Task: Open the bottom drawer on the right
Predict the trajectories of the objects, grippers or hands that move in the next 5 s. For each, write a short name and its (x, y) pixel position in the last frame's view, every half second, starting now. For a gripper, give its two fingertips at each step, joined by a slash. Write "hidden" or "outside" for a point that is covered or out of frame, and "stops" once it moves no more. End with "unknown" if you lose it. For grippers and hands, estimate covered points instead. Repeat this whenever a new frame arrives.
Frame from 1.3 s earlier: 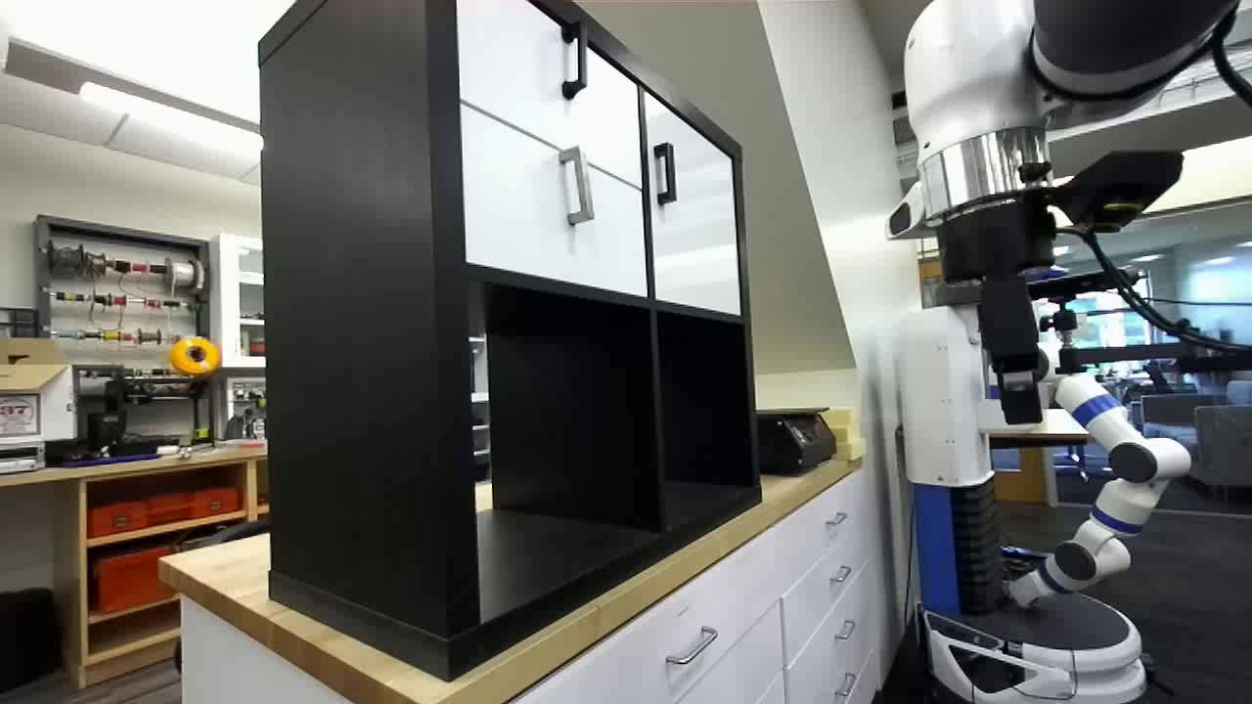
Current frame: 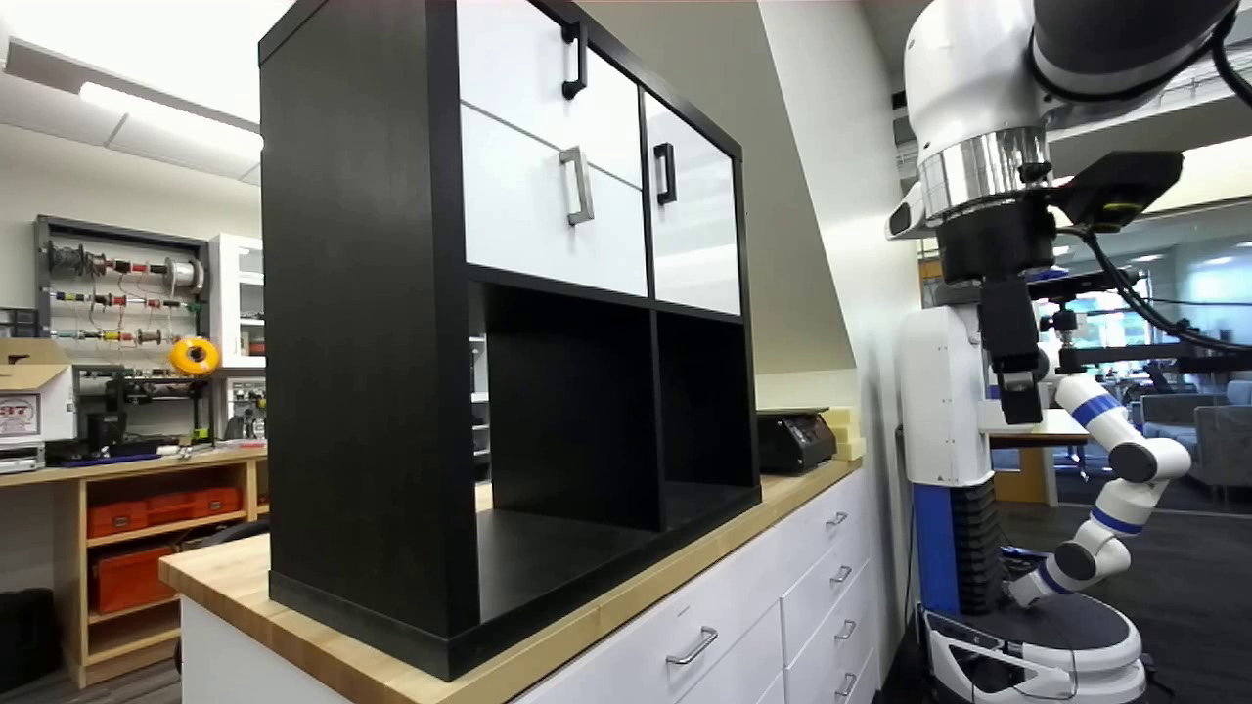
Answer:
gripper: (1015, 411)/(1022, 424) (1015, 411)/(1022, 424) (1015, 411)/(1022, 424) (980, 389)/(980, 398) (934, 360)/(925, 363) (881, 310)/(862, 304) (838, 266)/(812, 252) (777, 249)/(745, 234) (735, 227)/(695, 212) (707, 184)/(662, 164) (685, 180)/(638, 161)

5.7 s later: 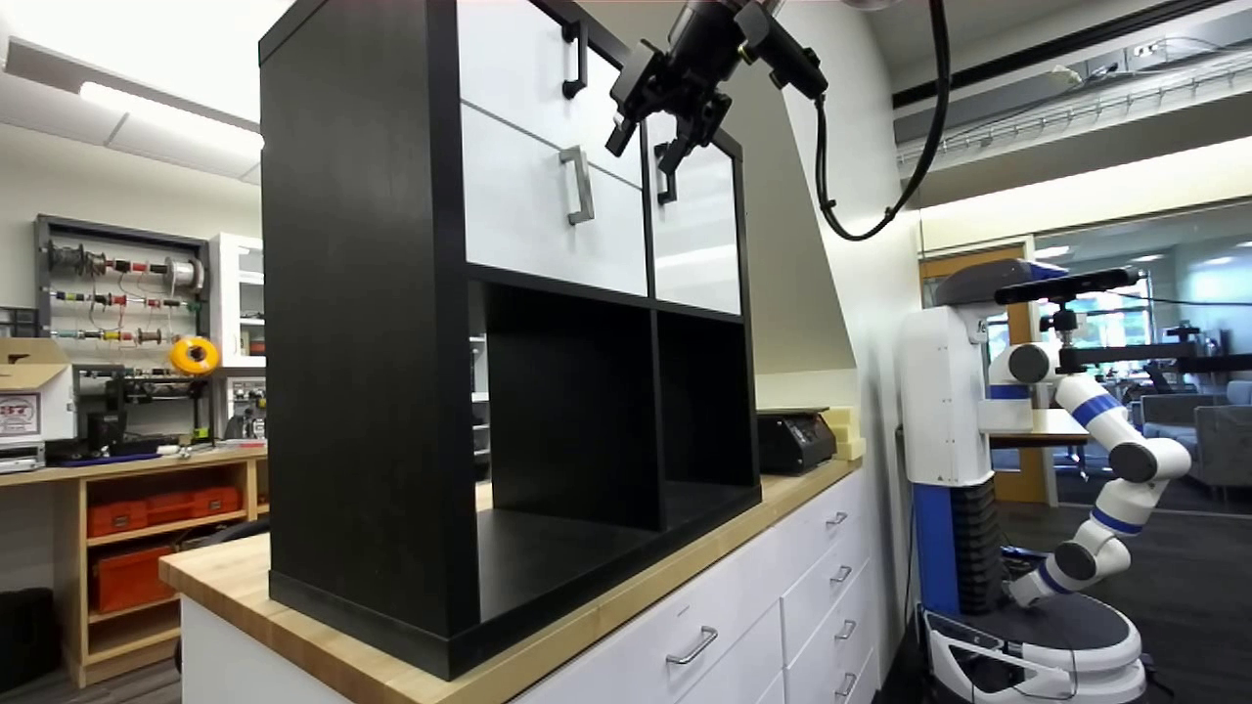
white drawer with silver handle: (554, 205) (554, 205) (554, 205) (554, 205) (554, 205) (554, 205) (554, 205) (554, 205) (555, 205) (564, 202) (580, 196)
gripper: (662, 172)/(614, 155) (657, 170)/(608, 153) (656, 169)/(608, 153) (655, 183)/(608, 171) (637, 209)/(590, 203) (625, 187)/(579, 177) (605, 186)/(579, 179) (588, 182)/(580, 180) (589, 181)/(582, 179) (602, 175)/(595, 173) (630, 165)/(623, 162)

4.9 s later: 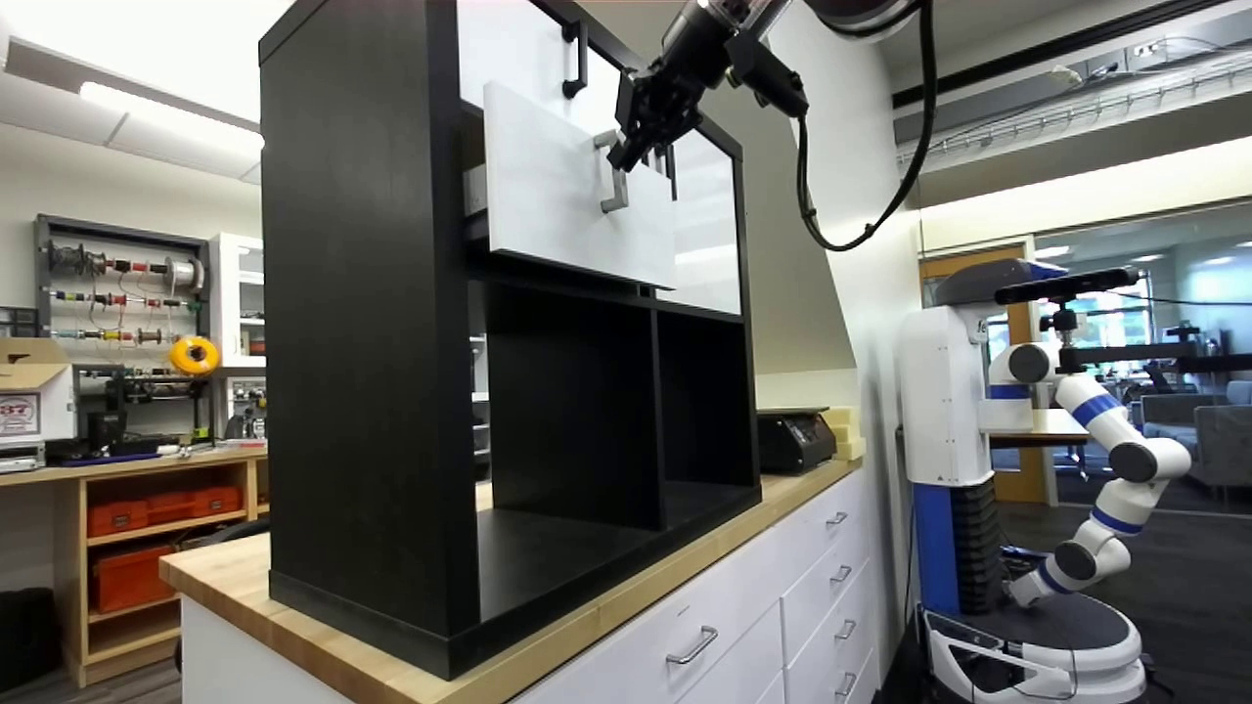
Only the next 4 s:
white drawer with silver handle: (575, 198) (594, 192) (613, 187) (630, 182) (644, 176) stops
gripper: (621, 167)/(614, 165) (658, 155)/(651, 153) (698, 144)/(691, 141) (730, 136)/(724, 132) (758, 130)/(751, 125) (768, 127)/(762, 122) (846, 243)/(826, 238) (912, 269)/(876, 267) (930, 252)/(908, 233)

